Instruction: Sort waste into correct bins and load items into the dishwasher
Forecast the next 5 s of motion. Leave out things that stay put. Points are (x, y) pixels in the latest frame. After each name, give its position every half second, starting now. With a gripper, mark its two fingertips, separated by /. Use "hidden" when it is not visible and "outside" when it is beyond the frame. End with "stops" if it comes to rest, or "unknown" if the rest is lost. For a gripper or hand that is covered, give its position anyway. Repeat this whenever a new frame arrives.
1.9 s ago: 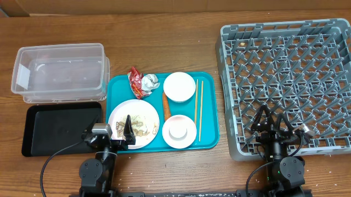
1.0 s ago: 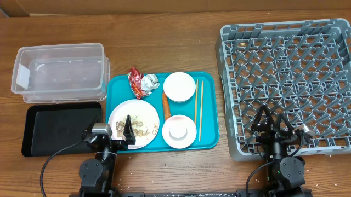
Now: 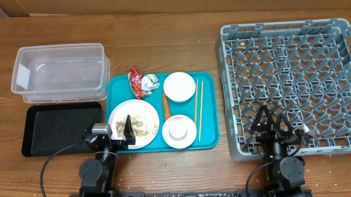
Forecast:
robot's left gripper: (99, 116)/(128, 116) (99, 116)/(128, 116) (99, 116)/(128, 116) (100, 116)/(128, 116) (115, 111)/(140, 118) (91, 100)/(126, 103) (123, 93)/(152, 94) (88, 94)/(120, 82) (79, 101)/(111, 87) stops
robot's right gripper: (264, 106)/(280, 114) (264, 106)/(280, 114) (264, 106)/(280, 114) (264, 106)/(280, 114) (260, 105)/(276, 110) (251, 108)/(273, 112) (243, 93)/(272, 101) (178, 133)/(204, 126) (171, 132)/(191, 126) (178, 130)/(194, 126) (246, 87)/(266, 91)

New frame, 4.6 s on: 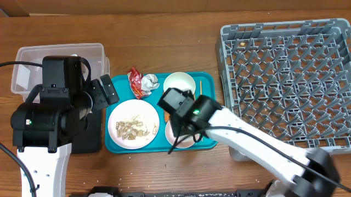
pink bowl: (182, 131) (182, 131) (182, 131) (182, 131) (182, 131) (182, 131) (184, 131) (192, 116) (249, 63) (303, 47) (293, 54)
robot's left gripper: (78, 101)/(111, 87) (78, 101)/(111, 87) (78, 100)/(111, 87) (100, 98)/(130, 90) (152, 96)/(167, 96) (89, 90)/(126, 83) (73, 109)/(113, 102) stops
robot's right gripper: (179, 124)/(195, 119) (260, 81)/(280, 86) (247, 88)/(265, 93) (251, 81)/(275, 89) (252, 95)/(274, 101) (195, 124)/(214, 121) (197, 130)/(208, 129) (207, 126)/(207, 126) (284, 70)/(284, 70) (313, 61)/(313, 61) (301, 65)/(301, 65)

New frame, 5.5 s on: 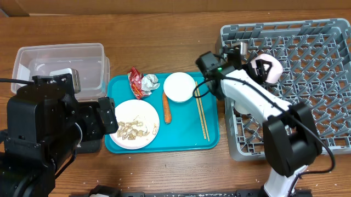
white bowl: (179, 87) (179, 87) (194, 70) (208, 54) (314, 25) (340, 54) (318, 54) hidden hidden (296, 72) (296, 72)
orange carrot: (166, 108) (166, 108) (163, 109) (160, 111) stops
robot's right gripper: (250, 69)/(272, 66) (186, 77)/(207, 77) (185, 95)/(198, 98) (203, 78)/(203, 78) (333, 45)/(334, 45) (346, 63)/(346, 63) (320, 60)/(324, 61) (284, 59)/(307, 61) (244, 62)/(273, 68) (195, 108)/(203, 107) (197, 117)/(204, 115)

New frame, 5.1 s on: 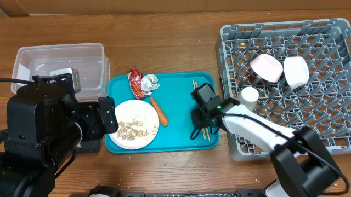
wooden chopstick: (199, 109) (197, 114) (218, 63) hidden hidden hidden hidden hidden hidden hidden hidden
robot's left gripper: (73, 109)/(113, 102) (73, 109)/(113, 102) (73, 109)/(113, 102) (73, 109)/(113, 102) (73, 109)/(113, 102) (73, 109)/(113, 102) (73, 109)/(113, 102) (73, 109)/(113, 102) (73, 105)/(113, 98) (85, 81)/(124, 76) (150, 101)/(175, 97)
robot's right gripper: (197, 119)/(204, 117) (201, 123)/(202, 122) (213, 70)/(213, 70) (232, 67)/(241, 66) (198, 96)/(209, 93) (204, 116)/(208, 114) (204, 78)/(204, 78) (242, 54)/(242, 54) (230, 60)/(244, 59) (249, 73)/(284, 73) (255, 79)/(290, 79)

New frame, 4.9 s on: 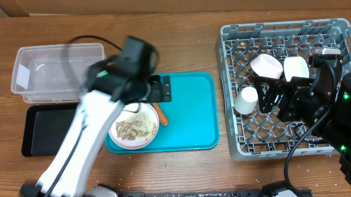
orange carrot: (159, 112) (159, 112) (159, 112) (165, 110) (171, 109) (177, 107) (174, 110) (168, 105) (104, 109) (77, 138) (78, 136)
robot's left gripper: (140, 95)/(169, 92) (159, 114)/(177, 106) (154, 109)/(171, 101) (156, 107)/(172, 99) (157, 110)/(173, 101) (166, 104)/(179, 101) (171, 106)/(176, 106) (166, 99)/(169, 99) (82, 101)/(85, 99) (60, 134)/(72, 118) (133, 75)/(156, 74)
robot's right gripper: (256, 80)/(291, 79) (252, 77)/(287, 77) (243, 70)/(276, 72) (246, 75)/(279, 73) (258, 98)/(293, 93) (257, 100)/(292, 96) stops

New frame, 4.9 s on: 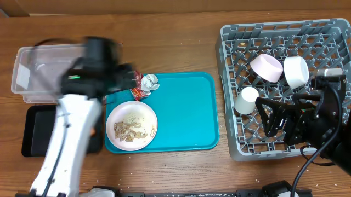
crumpled white napkin: (150, 83) hidden hidden hidden hidden (66, 77) (66, 77) hidden (66, 77) stops
red foil wrapper: (138, 84) (138, 84) hidden (138, 84) (139, 85) (139, 83) (136, 77) (97, 73) hidden (92, 81) (92, 81)
robot's left gripper: (108, 84)/(127, 77) (146, 85)/(164, 87) (152, 89)/(152, 89) (100, 60)/(103, 59) (112, 65)/(132, 61) (127, 91)/(142, 87) (131, 74)/(131, 74) (75, 77)/(90, 68) (128, 88)/(141, 87) (150, 124)/(158, 124) (157, 123)/(157, 123)

